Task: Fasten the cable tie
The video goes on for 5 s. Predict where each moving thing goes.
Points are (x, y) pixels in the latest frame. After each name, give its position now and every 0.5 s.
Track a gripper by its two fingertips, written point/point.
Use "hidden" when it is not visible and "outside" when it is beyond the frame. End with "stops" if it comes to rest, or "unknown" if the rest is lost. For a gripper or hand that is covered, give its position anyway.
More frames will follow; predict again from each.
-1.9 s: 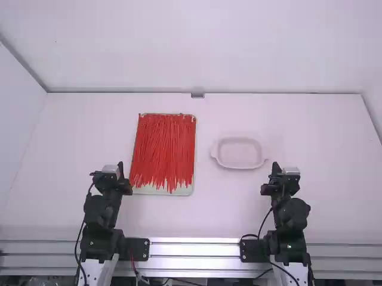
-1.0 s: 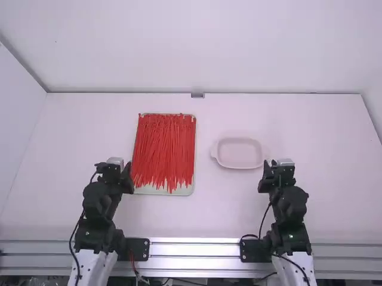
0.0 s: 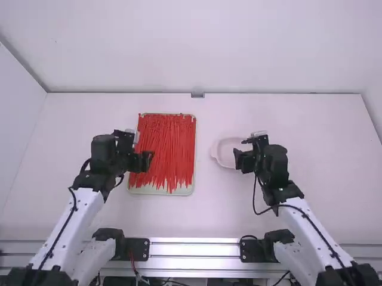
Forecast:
robot's left gripper: (136, 150)/(154, 154) (141, 145)/(162, 149) (145, 131)/(165, 132) (154, 112)/(173, 113) (159, 114)/(178, 115) (161, 117)/(177, 118) (164, 115)/(175, 115) (166, 117)/(174, 118) stops
robot's right gripper: (233, 149)/(253, 144) (223, 145)/(245, 139) stops

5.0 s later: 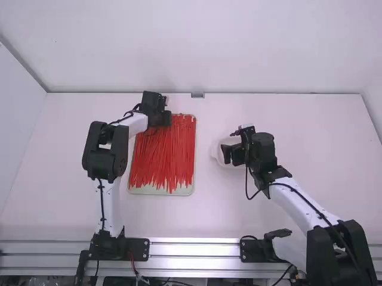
red cable tie: (167, 153) (165, 149) (162, 137) (156, 114) (141, 136) (143, 153) (161, 149) (179, 147) (190, 147) (191, 146) (199, 145)
robot's left gripper: (169, 119)/(171, 119) (169, 118)/(170, 118) (168, 104)/(169, 104) (158, 75)/(159, 75) (141, 87)/(142, 87) (141, 114)/(143, 114) (164, 115)/(165, 115) (180, 116)/(181, 116) (192, 117)/(193, 117) (192, 116)/(193, 117) (187, 114)/(192, 117)
robot's right gripper: (222, 145)/(244, 139) (222, 145)/(244, 139) (222, 145)/(244, 139) (221, 145)/(244, 138) (217, 144)/(239, 137) (205, 137)/(226, 128) (188, 139)/(206, 126) (175, 147)/(191, 130) (181, 135)/(194, 126) (189, 129)/(189, 129) (195, 127)/(195, 127)

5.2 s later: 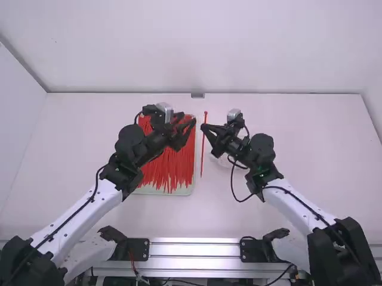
red cable tie: (204, 144) (211, 142) (207, 145) (205, 145) (204, 145) (202, 146) (200, 142) (197, 135) (194, 128) (194, 126) (195, 124)
robot's left gripper: (184, 114)/(195, 120) (188, 119)/(205, 139) (183, 101)/(190, 129) (199, 112)/(194, 133) (201, 116)/(197, 130) (207, 121)/(203, 134) (206, 126)/(206, 126) (196, 114)/(196, 114) (196, 102)/(196, 102) (197, 95)/(197, 95) (196, 95)/(196, 95)
robot's right gripper: (202, 125)/(202, 125) (214, 127)/(214, 127) (207, 131)/(207, 131) (202, 132)/(202, 132) (200, 132)/(200, 132) (198, 133)/(198, 133) (198, 134)/(199, 130) (194, 145)/(199, 129) (193, 152)/(197, 135) (191, 156)/(193, 144) (192, 152)/(192, 152)

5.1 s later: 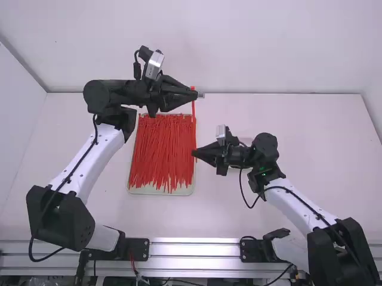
red cable tie: (195, 124) (202, 120) (214, 108) (227, 93) (241, 79) (243, 86) (228, 97) (217, 100) (207, 102) (203, 101) (199, 99)
robot's left gripper: (196, 94)/(196, 96) (196, 87)/(188, 114) (182, 80)/(177, 106) (182, 79)/(179, 102) (181, 73)/(181, 95) (180, 72)/(182, 92) (182, 76)/(184, 93) (198, 81)/(200, 100) (200, 73)/(204, 90) (200, 74)/(201, 77) (200, 74)/(200, 74)
robot's right gripper: (192, 152)/(192, 152) (198, 146)/(198, 146) (207, 134)/(207, 134) (213, 112)/(213, 112) (230, 105)/(230, 105) (239, 114)/(239, 114) (230, 123)/(230, 123) (223, 127)/(223, 127) (219, 128)/(219, 128) stops

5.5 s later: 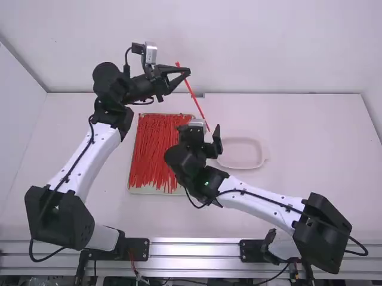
red cable tie: (195, 97) (189, 101) (184, 106) (184, 111) (185, 116) (185, 118) (185, 117) (187, 117) (189, 116) (190, 112) (187, 108)
robot's left gripper: (189, 70)/(189, 70) (178, 72)/(178, 72) (182, 80)/(182, 80) (184, 86)/(184, 86) (187, 92)/(187, 92) (187, 94)/(187, 94) (187, 92)/(187, 92) (191, 93)/(191, 93) (190, 84)/(189, 98) (187, 76)/(186, 92) (186, 77)/(186, 82)
robot's right gripper: (195, 125)/(218, 125) (177, 131)/(203, 123) (196, 118)/(221, 106) (215, 106)/(231, 88) (208, 111)/(212, 92) (195, 122)/(197, 104) (186, 131)/(186, 114) (186, 122)/(186, 122) (186, 120)/(186, 120) (187, 114)/(187, 114) (183, 114)/(183, 114)

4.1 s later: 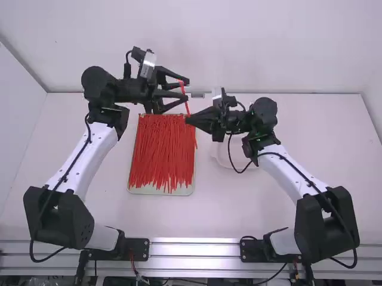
red cable tie: (189, 115) (190, 111) (186, 107) (186, 107) (186, 108) (185, 110) (183, 101) (183, 99) (183, 102) (183, 110) (184, 115)
robot's left gripper: (189, 82)/(187, 97) (187, 76)/(186, 89) (186, 78)/(186, 82) (185, 78)/(185, 81) (185, 80)/(185, 80) (186, 81)/(186, 81) (184, 67)/(184, 67) (189, 60)/(189, 60) (186, 60)/(186, 60) (186, 68)/(186, 68) (187, 78)/(187, 78)
robot's right gripper: (186, 119)/(186, 119) (186, 113)/(186, 113) (183, 114)/(183, 114) (183, 114)/(183, 114) (183, 114)/(183, 114) (185, 131)/(185, 104) (197, 148)/(190, 116) (203, 145)/(197, 112) (202, 148)/(199, 116) (199, 151)/(198, 131) (191, 147)/(192, 136)

